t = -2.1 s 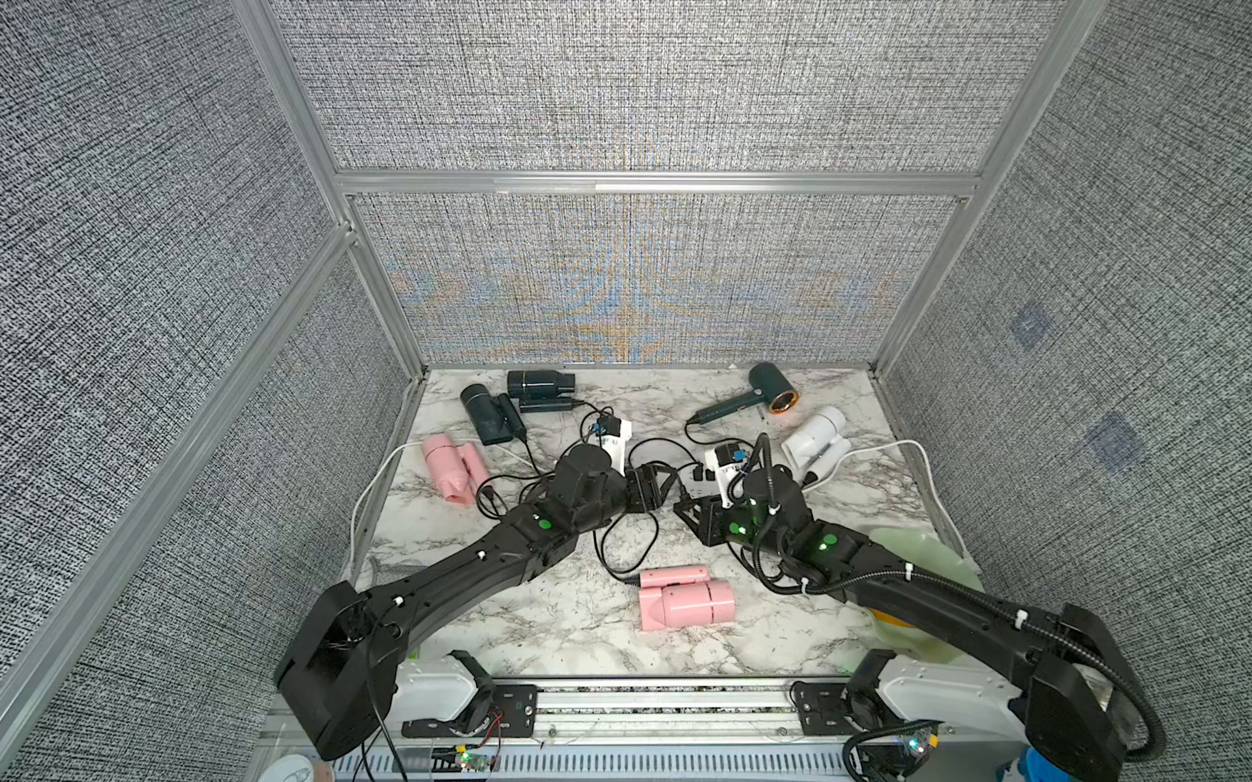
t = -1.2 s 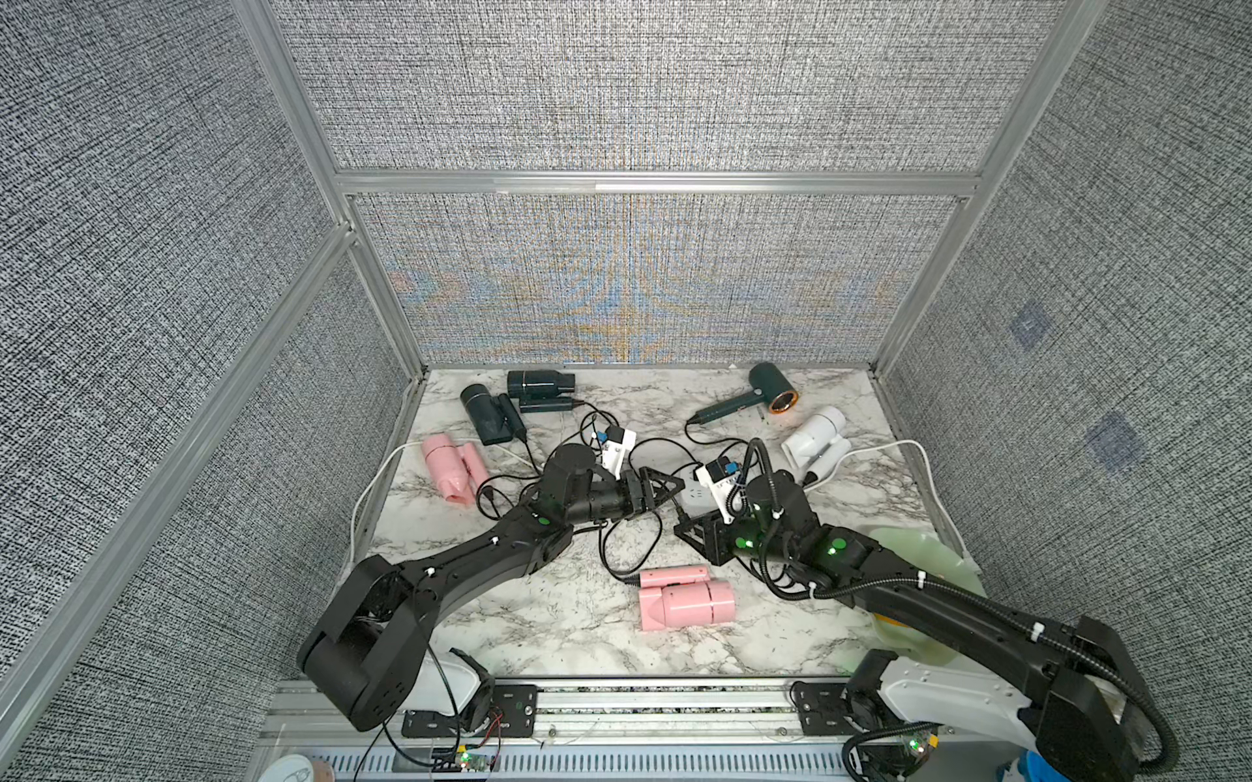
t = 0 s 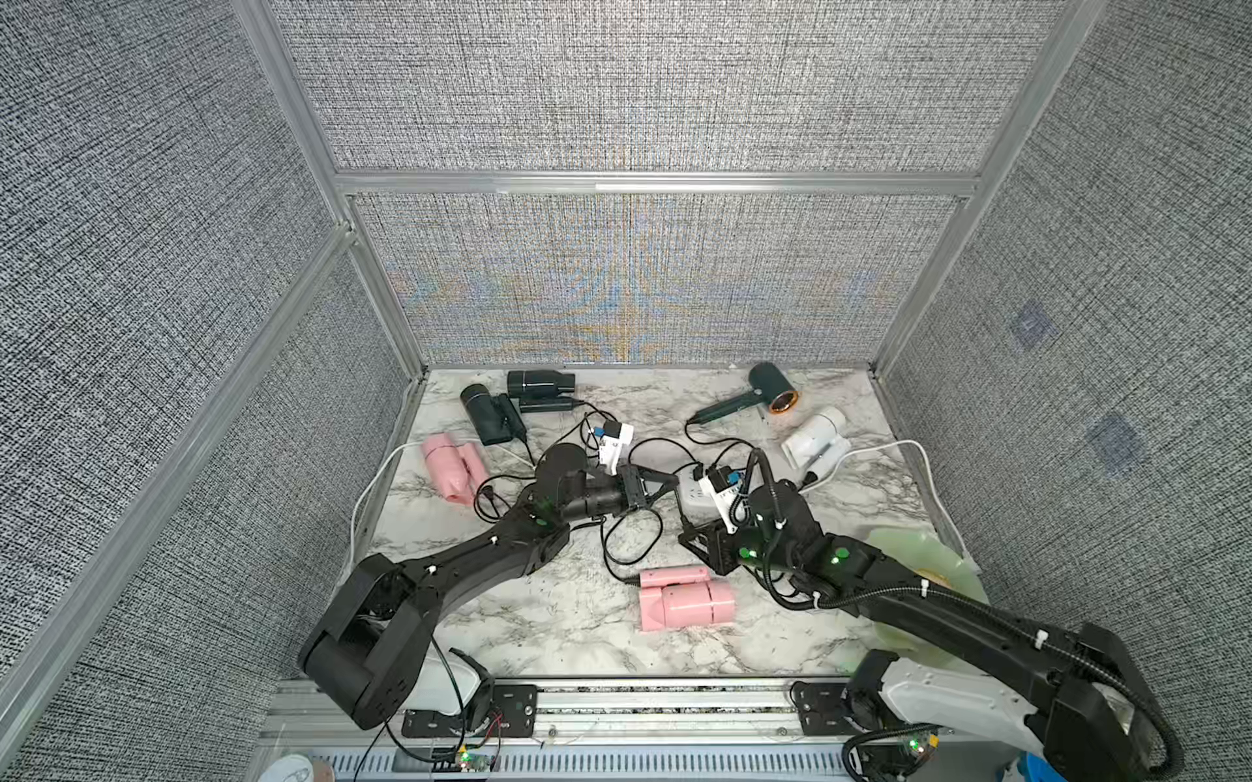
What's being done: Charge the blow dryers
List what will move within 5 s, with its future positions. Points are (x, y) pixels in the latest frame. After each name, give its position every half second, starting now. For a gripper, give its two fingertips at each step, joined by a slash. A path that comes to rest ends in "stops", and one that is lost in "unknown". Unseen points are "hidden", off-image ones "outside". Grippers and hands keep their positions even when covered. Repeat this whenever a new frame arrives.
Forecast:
black power plug: (683, 520) (686, 520) (684, 523) (683, 525) (685, 528) (686, 528) (690, 526) (711, 518) (721, 513) (726, 509) (724, 499)
robot's left gripper: (673, 482)/(677, 480) (683, 484)/(684, 484) (683, 483)/(684, 483) (685, 484)/(686, 484) (685, 488)/(687, 488) (688, 493)/(690, 493) (688, 497)/(690, 497) (673, 498)/(699, 495) (646, 501)/(686, 506) (665, 508)/(696, 535) (674, 506)/(697, 538)
robot's right gripper: (681, 538)/(688, 534) (685, 535)/(693, 532) (686, 533)/(709, 526) (706, 539)/(724, 537) (681, 529)/(698, 530) (683, 521)/(690, 523) (686, 524)/(690, 524) (709, 522)/(713, 522) (716, 519)/(719, 519) (722, 510)/(725, 510) (725, 504)/(728, 504)

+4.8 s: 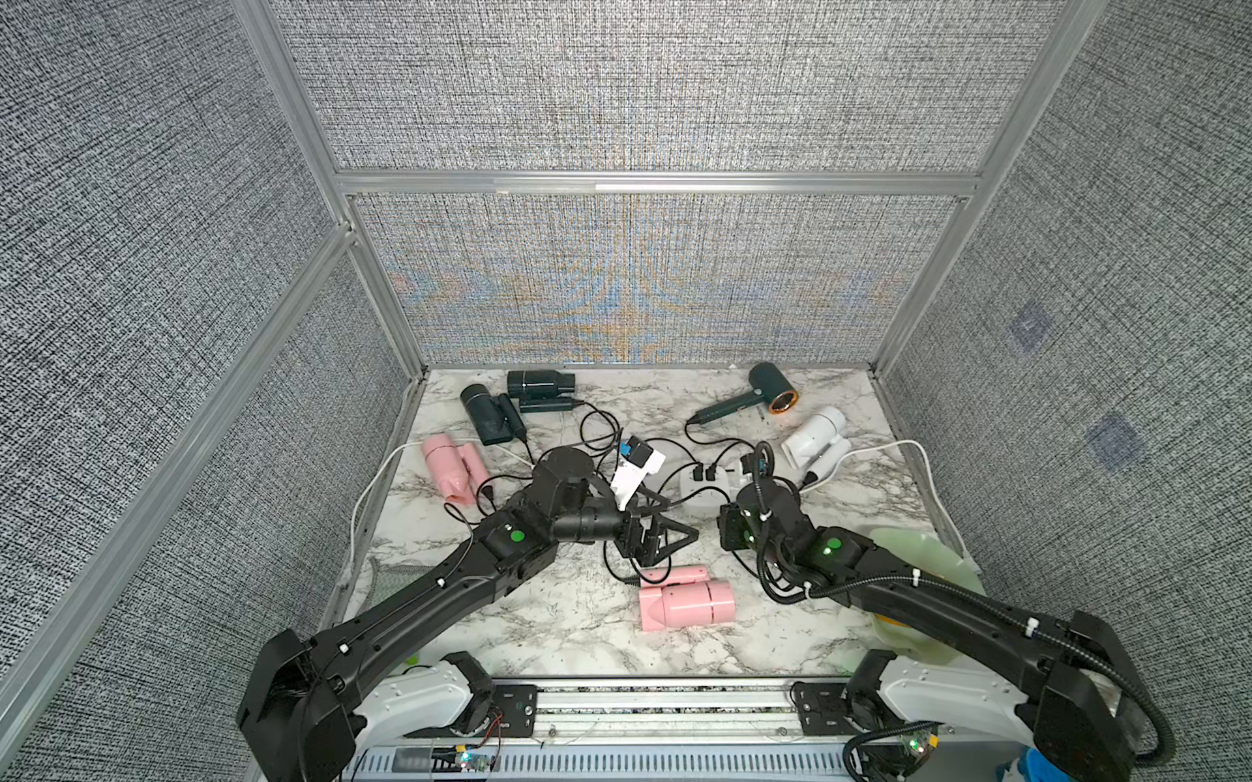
black power plug: (730, 506) (717, 488) (704, 481) stops
robot's left gripper: (671, 505)/(697, 535) (667, 506)/(694, 532) (657, 508)/(686, 529) (656, 509)/(685, 530) (656, 509)/(685, 530) (657, 507)/(686, 527) (656, 506)/(686, 526) (649, 505)/(681, 521) stops
robot's right gripper: (725, 508)/(728, 508) (712, 493)/(715, 492) (697, 476)/(700, 475) (700, 474)/(703, 473) (702, 478)/(705, 478) (702, 481)/(705, 480) (703, 484)/(706, 484) stops

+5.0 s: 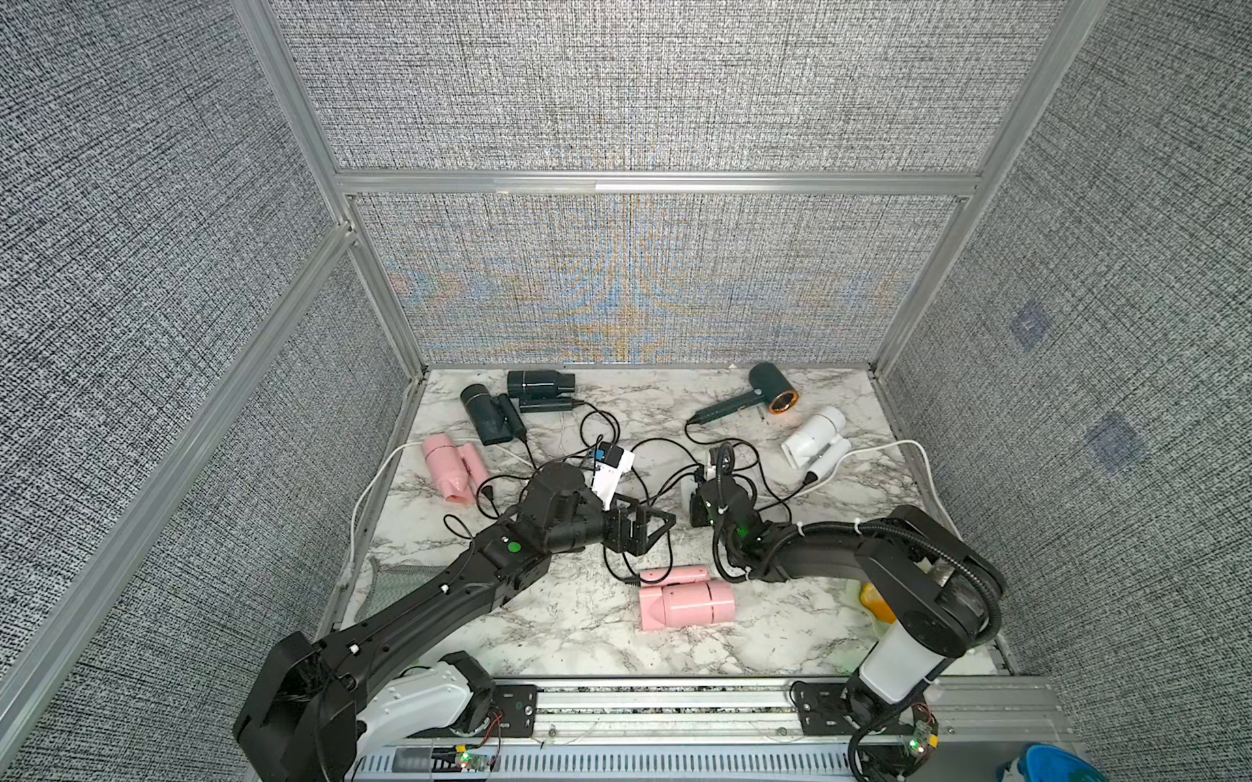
black power plug: (702, 491) (702, 491) (702, 491) (706, 497) (713, 504) stops
robot's left gripper: (639, 503)/(674, 519) (639, 504)/(673, 519) (639, 504)/(673, 519) (640, 503)/(674, 518) (638, 499)/(673, 514) (626, 487)/(664, 500) (559, 462)/(609, 463) (479, 477)/(529, 465) (458, 463)/(509, 455) (450, 482)/(501, 475) (454, 478)/(504, 473)
robot's right gripper: (703, 491)/(706, 490) (702, 490)/(704, 490) (701, 488)/(704, 488) (698, 492)/(710, 491) (697, 508)/(727, 505) (717, 504)/(747, 502) (764, 467)/(815, 469) (828, 470)/(881, 483) (832, 478)/(883, 490) (815, 483)/(864, 491) (807, 468)/(854, 473)

